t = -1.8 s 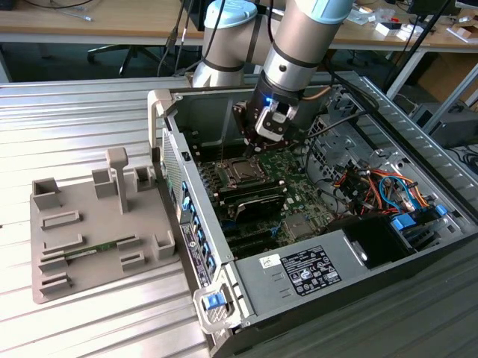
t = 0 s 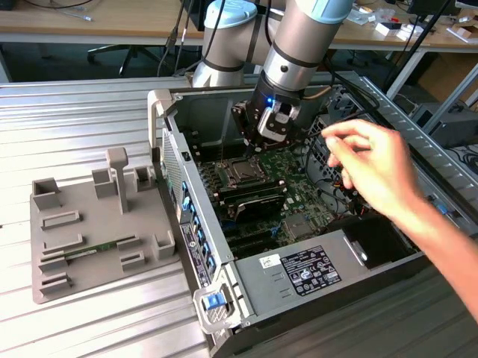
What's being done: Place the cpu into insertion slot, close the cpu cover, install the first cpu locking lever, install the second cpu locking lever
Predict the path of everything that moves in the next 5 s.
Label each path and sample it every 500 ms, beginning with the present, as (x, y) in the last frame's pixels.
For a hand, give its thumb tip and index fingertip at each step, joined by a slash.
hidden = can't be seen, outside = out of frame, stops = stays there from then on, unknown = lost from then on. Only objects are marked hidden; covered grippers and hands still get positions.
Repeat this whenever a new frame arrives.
human hand: (328, 139)/(322, 133) (299, 118)/(304, 113) (294, 113)/(301, 109) (296, 112)/(302, 109) (297, 108)/(304, 106) (297, 107)/(304, 105) (297, 107)/(305, 105) (299, 110)/(304, 106) (297, 116)/(302, 109) (296, 113)/(303, 108) (297, 109)/(304, 106)

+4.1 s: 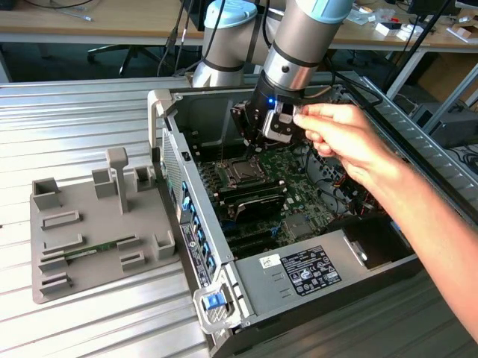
human hand: (295, 119)/(302, 110) (296, 112)/(303, 108) (297, 109)/(304, 106) (297, 108)/(305, 105) outside outside outside outside outside outside outside

